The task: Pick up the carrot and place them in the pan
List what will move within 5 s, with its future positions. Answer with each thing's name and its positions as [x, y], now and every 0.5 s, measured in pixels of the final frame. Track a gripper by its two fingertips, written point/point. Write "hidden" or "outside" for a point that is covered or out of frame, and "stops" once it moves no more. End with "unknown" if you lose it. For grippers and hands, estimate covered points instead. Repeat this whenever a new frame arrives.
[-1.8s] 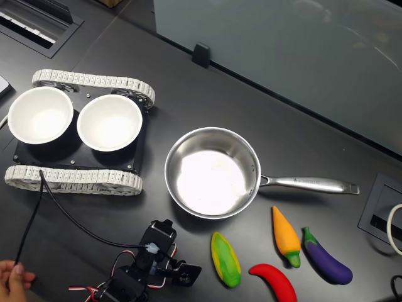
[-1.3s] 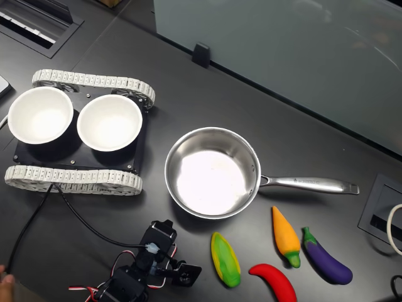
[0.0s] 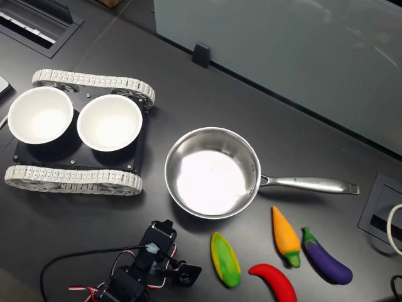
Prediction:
robot's right gripper: [173, 219]/[172, 220] [173, 219]/[172, 220] [173, 219]/[172, 220] [173, 219]/[172, 220] [175, 220]/[174, 221] [174, 220]/[173, 221] [179, 221]/[178, 221] [189, 221]/[188, 222] [199, 224]/[198, 224] [209, 227]/[208, 227] [227, 235]/[226, 235]

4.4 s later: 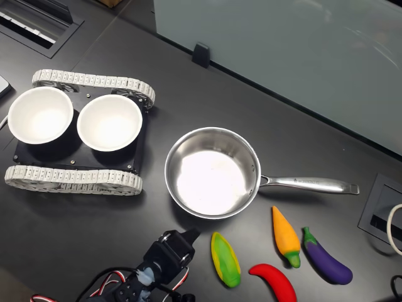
robot's right gripper: [206, 226]/[205, 226] [223, 235]/[222, 235] [241, 237]/[240, 237] [263, 234]/[255, 236] [303, 229]/[268, 233] [322, 237]/[276, 240] [321, 244]/[275, 244] [324, 243]/[278, 243] [325, 242]/[280, 242] [322, 240]/[279, 240] [316, 238]/[276, 238]

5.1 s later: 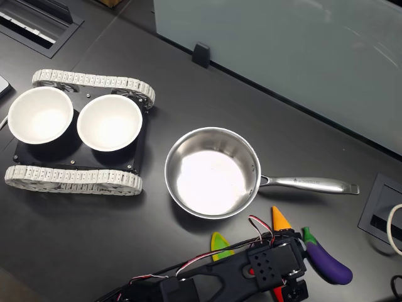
robot's right gripper: [313, 239]/[273, 238] [317, 241]/[278, 240] [320, 252]/[281, 248] [319, 259]/[280, 254] [319, 248]/[274, 245] [332, 258]/[285, 249] [327, 240]/[281, 234] [328, 239]/[283, 233] [328, 237]/[286, 231] [318, 235]/[288, 230] [297, 230]/[292, 229]

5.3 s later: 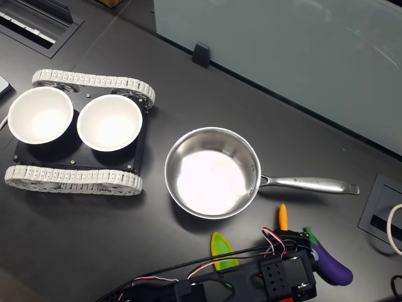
orange toy carrot: [287, 236] [287, 242] [295, 243] [290, 225] [268, 192] [243, 165] [221, 157] [210, 160] [211, 164] [225, 164] [209, 180]
robot's right gripper: [293, 230]/[290, 230] [295, 236]/[292, 236] [314, 233]/[311, 233] [311, 212]/[307, 212] [281, 178]/[278, 179] [250, 148]/[247, 149] [225, 144]/[223, 146] [212, 151]/[210, 152] [218, 149]/[209, 157] [241, 130]/[208, 159] [241, 129]/[202, 163]

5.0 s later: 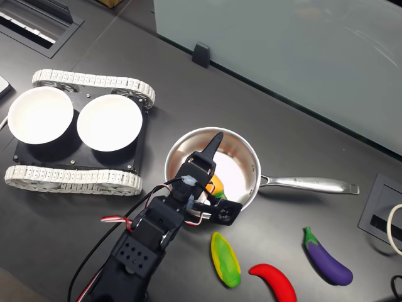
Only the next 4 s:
orange toy carrot: [209, 180] [216, 174] [211, 180] stops
robot's right gripper: [241, 129]/[202, 163] [211, 148]/[203, 155] [196, 152]/[195, 153] [176, 160]/[175, 161] [171, 171]/[171, 172] [176, 182]/[175, 183] [176, 196]/[175, 197] [175, 208]/[174, 209] [172, 217]/[171, 218]

